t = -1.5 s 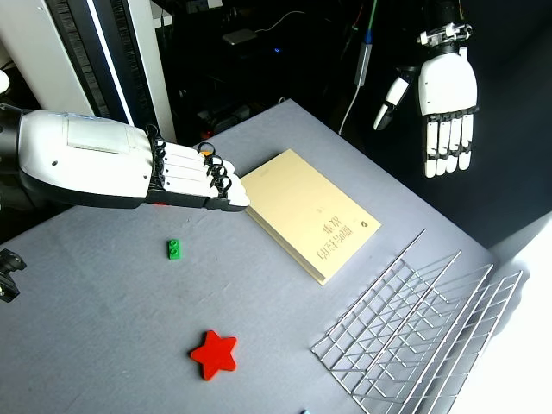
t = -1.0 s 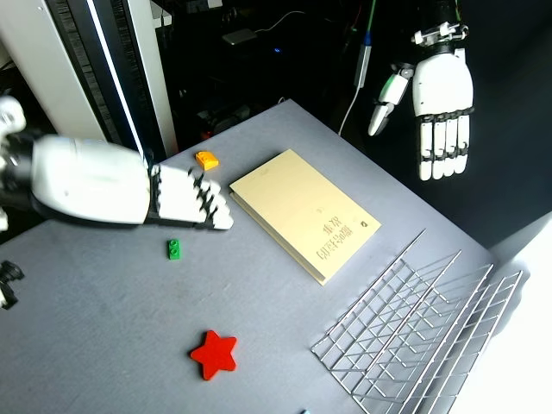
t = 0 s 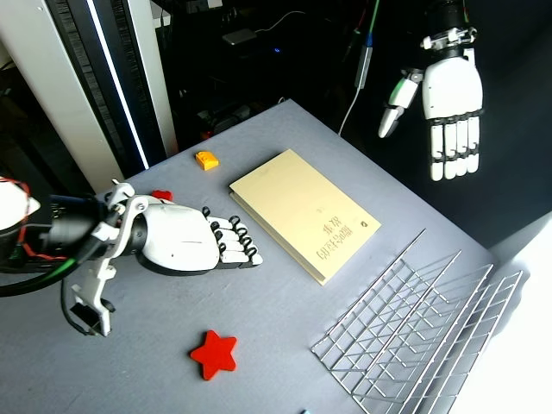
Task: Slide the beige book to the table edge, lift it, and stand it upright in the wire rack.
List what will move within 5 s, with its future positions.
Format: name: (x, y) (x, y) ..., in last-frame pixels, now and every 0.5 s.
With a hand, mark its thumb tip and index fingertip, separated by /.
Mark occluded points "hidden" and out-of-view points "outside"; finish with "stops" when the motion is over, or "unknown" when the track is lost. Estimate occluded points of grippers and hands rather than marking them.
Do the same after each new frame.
beige book: (304, 215) (305, 214) (306, 214) (309, 212) (318, 205) (327, 198) (335, 192) (338, 189) (345, 185) (352, 181) (358, 178)
left robot hand: (205, 221)/(241, 226) (217, 222)/(251, 227) (229, 223)/(262, 228) (241, 222)/(272, 227) (251, 214)/(280, 218) (261, 206)/(289, 208) (270, 198)/(297, 200) (276, 193)/(302, 195) (285, 189)/(311, 191) (294, 186)/(320, 188) (303, 182)/(329, 184)
right robot hand: (382, 136)/(436, 179) (385, 139)/(438, 181) (388, 142)/(440, 183) (391, 145)/(442, 185) (394, 145)/(446, 185) (397, 145)/(450, 185) (399, 145)/(453, 185) (399, 146)/(452, 186) (400, 146)/(454, 186) stops

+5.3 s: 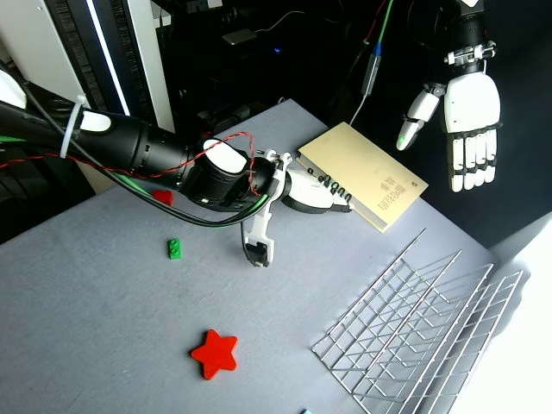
beige book: (362, 176) (366, 173) (371, 169) stops
left robot hand: (308, 180)/(334, 182) (313, 178)/(339, 179) (317, 168)/(342, 170) (316, 166)/(341, 170) (308, 176)/(335, 179) (271, 184)/(303, 187) (216, 189)/(256, 192) (217, 171)/(260, 173) stops
right robot hand: (400, 148)/(456, 191) (400, 148)/(456, 190) (400, 147)/(455, 188) (398, 146)/(453, 188) (395, 145)/(450, 187) (386, 143)/(441, 188) (374, 141)/(429, 191) (388, 136)/(423, 185) (399, 130)/(448, 182) (405, 145)/(464, 184) (411, 160)/(480, 186)

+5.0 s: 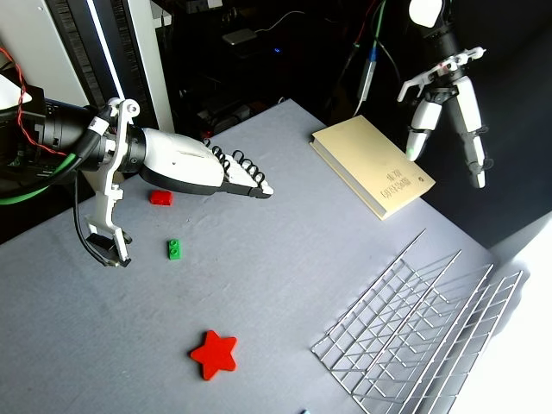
left robot hand: (218, 167)/(258, 170) (219, 164)/(259, 166) (220, 160)/(259, 162) (221, 157)/(261, 159) (222, 155)/(263, 157) (223, 153)/(263, 155) stops
right robot hand: (411, 160)/(480, 186) (408, 157)/(472, 181) (406, 154)/(464, 176) (407, 154)/(460, 173) (410, 155)/(461, 173) (403, 156)/(452, 174) (398, 157)/(442, 177) (396, 159)/(436, 179) (393, 161)/(432, 180) (388, 162)/(425, 180) (384, 163)/(418, 178)

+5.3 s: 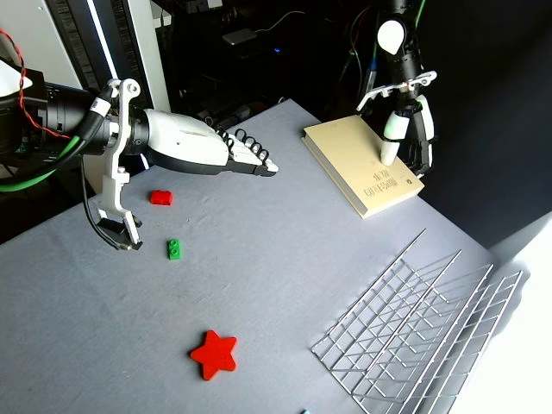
right robot hand: (386, 164)/(417, 177) (387, 165)/(422, 181) (388, 166)/(427, 185) (385, 167)/(426, 186) (381, 167)/(421, 184) (376, 167)/(416, 183) (375, 168)/(415, 183) (376, 168)/(415, 184) (377, 168)/(416, 185) (377, 168)/(414, 184) (377, 169)/(410, 182)

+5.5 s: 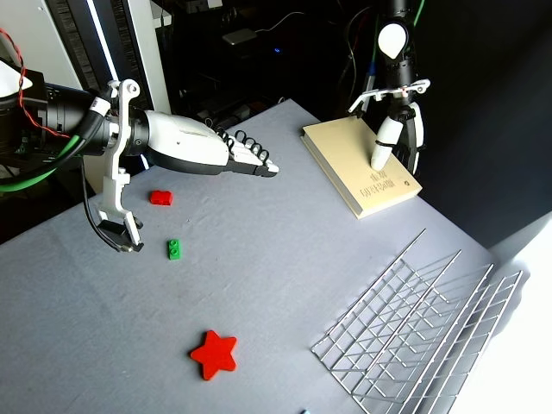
beige book: (360, 166) (361, 166) (362, 166) (367, 168) (378, 172) (398, 175) (425, 176) (467, 171) (489, 164) (501, 175) (519, 189)
right robot hand: (376, 169)/(405, 180) (379, 169)/(409, 181) (381, 169)/(412, 182) (387, 169)/(419, 183) (397, 170)/(432, 184) (413, 166)/(446, 178) (434, 159)/(461, 167) (472, 139)/(502, 144) (497, 126)/(528, 133) (511, 130)/(543, 138) (533, 132)/(550, 143)

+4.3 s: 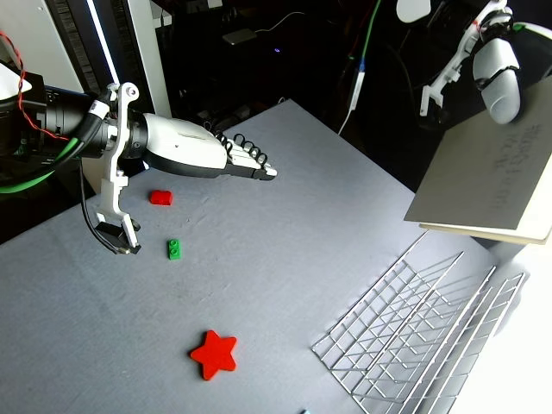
beige book: (496, 164) (509, 191) (535, 185) (516, 201) (502, 213) (495, 222) (520, 230) (505, 237) (502, 249) (503, 262) (504, 268)
left robot hand: (221, 153)/(261, 155) (220, 153)/(260, 156) (220, 153)/(260, 155) (222, 151)/(263, 152) (214, 157)/(260, 165) (192, 176)/(251, 204) (185, 193)/(242, 255) (176, 223)/(220, 314) (180, 228)/(222, 327) (188, 226)/(231, 329) (194, 224)/(238, 328)
right robot hand: (505, 122)/(536, 130) (521, 141)/(550, 150) (550, 117)/(550, 132) (527, 139)/(549, 150) (511, 158)/(546, 166) (509, 171)/(542, 177) (539, 166)/(550, 175) (514, 181)/(544, 187) (507, 195)/(542, 199) (508, 207)/(543, 210) (505, 216)/(540, 216)

